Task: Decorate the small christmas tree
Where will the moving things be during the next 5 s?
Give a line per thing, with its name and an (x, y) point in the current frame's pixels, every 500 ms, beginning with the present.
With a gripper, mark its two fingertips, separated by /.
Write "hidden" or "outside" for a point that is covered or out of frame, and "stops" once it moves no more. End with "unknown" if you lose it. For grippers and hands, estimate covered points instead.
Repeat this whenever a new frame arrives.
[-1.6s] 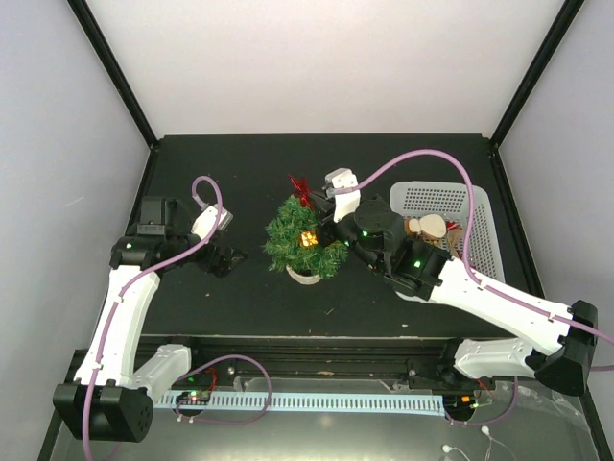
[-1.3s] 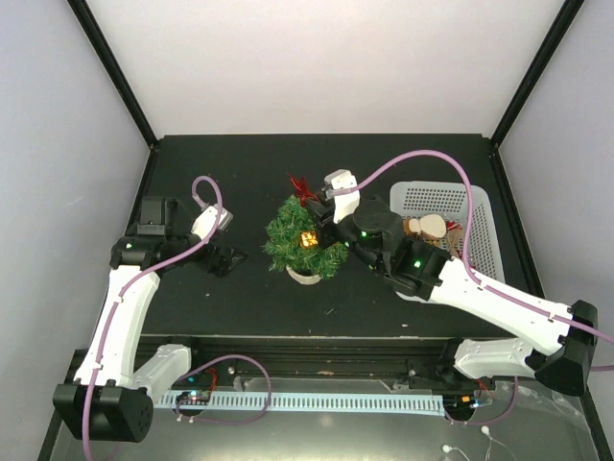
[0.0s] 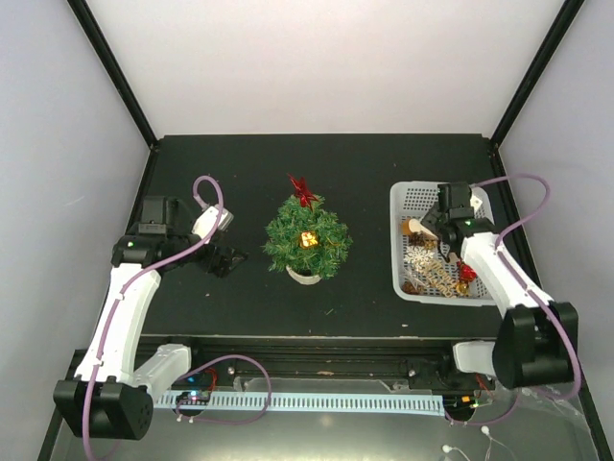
burlap bow: hidden (453, 244) (453, 244) (453, 244) (453, 243) (452, 241) (448, 236) (439, 223) (423, 214) (384, 201) (371, 203)
robot's right gripper: (432, 215)/(450, 228) (453, 237)/(465, 251) (456, 240)/(460, 247) (456, 238)/(458, 241) (454, 236)/(462, 246) (454, 232)/(458, 237) (453, 233)/(453, 233) (438, 219)/(438, 219) (427, 198)/(427, 198) (377, 182)/(377, 182) (366, 190)/(366, 190)

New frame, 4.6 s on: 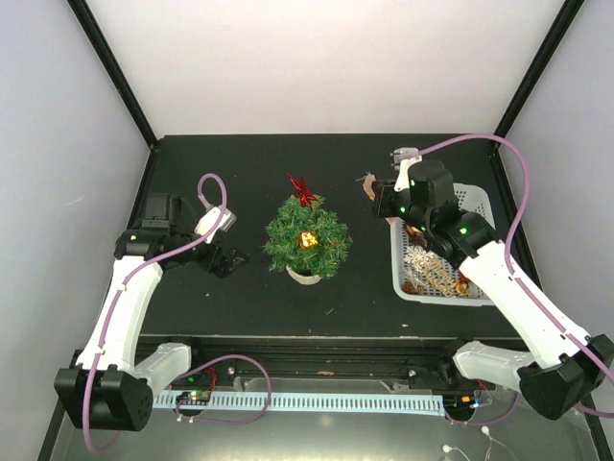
burlap bow: (379, 199) (370, 204) (368, 206) (366, 210) (364, 217) (354, 226) (349, 232) (345, 229) (329, 222) (316, 225) (314, 233)
robot's left gripper: (225, 239)/(248, 259) (234, 242)/(255, 263) (252, 235)/(272, 254) (255, 224)/(276, 243) (254, 214)/(276, 233) (253, 200)/(275, 220) (253, 197)/(275, 217) (247, 190)/(270, 212) (241, 197)/(265, 219) (232, 194)/(257, 216) (232, 201)/(256, 223)
robot's right gripper: (374, 185)/(374, 185) (365, 190)/(365, 190) (362, 193)/(362, 193) (360, 198)/(360, 198) (358, 204)/(358, 204) (351, 213)/(351, 213) (342, 220)/(342, 220) (341, 217)/(341, 217) (325, 210)/(325, 210) (311, 214)/(311, 214) (310, 223)/(310, 223)

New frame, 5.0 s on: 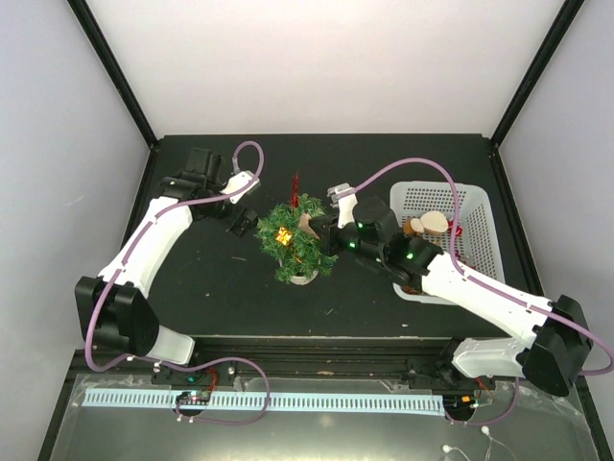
robot's left gripper: (232, 201)/(256, 223) (232, 204)/(256, 226) (230, 204)/(255, 226) (229, 205)/(254, 228) (229, 207)/(254, 229) (230, 211)/(254, 233) (230, 211)/(254, 233) (229, 211)/(253, 232) (225, 209)/(250, 231) (213, 212)/(241, 235) (211, 225)/(238, 254)
robot's right gripper: (310, 223)/(310, 223) (308, 224)/(310, 224) (311, 228)/(318, 225) (317, 226)/(317, 226) (315, 227)/(315, 227) (313, 230)/(313, 230) (312, 231)/(317, 229) (314, 230)/(324, 227) (319, 230)/(333, 225) (328, 227)/(351, 220) (348, 222)/(375, 213)

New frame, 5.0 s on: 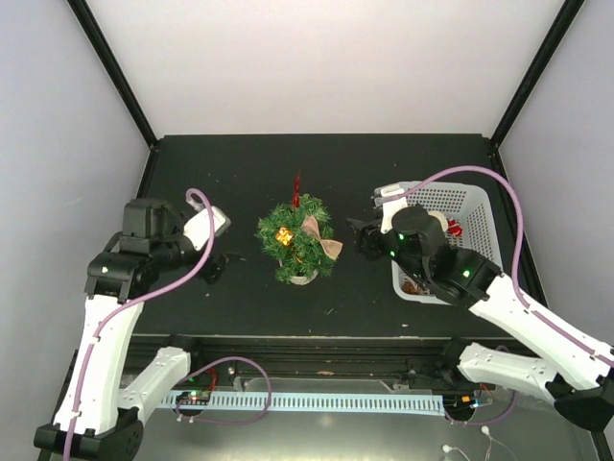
small potted Christmas tree: (298, 239) (298, 239) (298, 239) (295, 242) (293, 248) (291, 255) (294, 257) stops
red star topper: (296, 191) (296, 191) (296, 191) (291, 194) (287, 202) (281, 213) (291, 214) (294, 218) stops
burlap bow: (321, 238) (321, 238) (321, 238) (315, 242) (301, 256) (286, 266) (281, 266) stops
robot's left gripper: (212, 227)/(239, 256) (231, 235)/(253, 260) (239, 224)/(260, 248) (241, 213)/(262, 236) (242, 197)/(264, 219) (239, 193)/(262, 215) (214, 192)/(240, 215) (212, 200)/(238, 224) (218, 218)/(242, 243) (238, 239)/(254, 269) (244, 234)/(261, 261)
robot's right gripper: (348, 222)/(375, 213) (344, 221)/(368, 218) (324, 206)/(340, 206) (314, 220)/(327, 219) (316, 238)/(328, 237) (311, 267)/(323, 264) (307, 280)/(319, 276) (311, 295)/(325, 289) (342, 273)/(361, 266) (343, 254)/(363, 250) (327, 266)/(343, 262)

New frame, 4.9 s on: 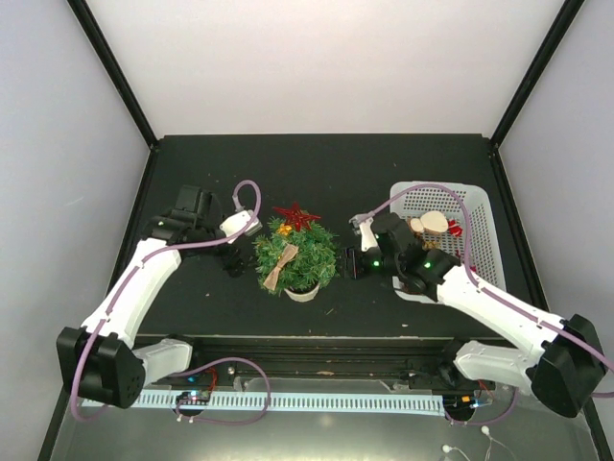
burlap bow: (281, 267) (277, 264) (273, 263) stops
robot's left gripper: (244, 236)/(261, 263) (240, 223)/(259, 249) (238, 214)/(259, 240) (235, 211)/(257, 236) (223, 215)/(246, 240) (220, 222)/(244, 246) (228, 231)/(251, 252) (233, 241)/(255, 261) stops
robot's right gripper: (328, 261)/(344, 257) (323, 286)/(337, 280) (314, 296)/(327, 289) (302, 309)/(315, 301) (325, 297)/(345, 286) (378, 255)/(400, 255) (412, 234)/(425, 241) (405, 218)/(421, 226) (408, 220)/(421, 227) (411, 229)/(418, 232) (413, 230)/(414, 230)

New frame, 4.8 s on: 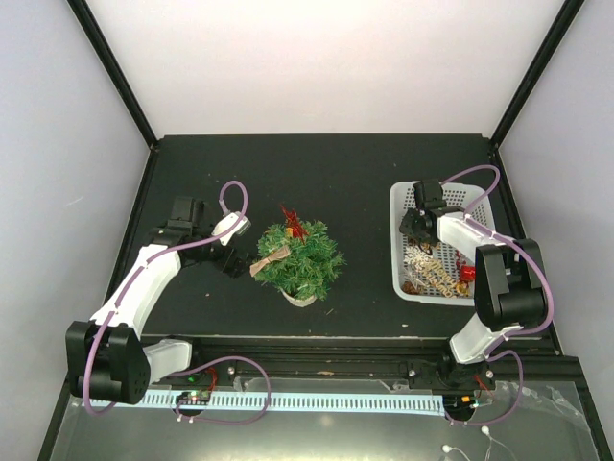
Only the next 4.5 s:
brown pine cone: (414, 238) (414, 234) (405, 231) (365, 234) (331, 251) (317, 258) stops
robot's left gripper: (235, 243)/(256, 262) (234, 243)/(256, 262) (231, 240)/(253, 260) (231, 241)/(253, 261) (230, 241)/(252, 261) (230, 241)/(252, 262) (229, 243)/(251, 263) (229, 242)/(251, 263) (225, 241)/(249, 262) (209, 239)/(236, 260)
robot's right gripper: (413, 230)/(414, 230) (416, 233)/(416, 233) (416, 224)/(416, 224) (365, 227)/(365, 227) (326, 241)/(326, 241) (316, 250)/(316, 250) (312, 252)/(312, 252) (309, 251)/(310, 251) (304, 251)/(317, 249) (318, 242)/(340, 239)

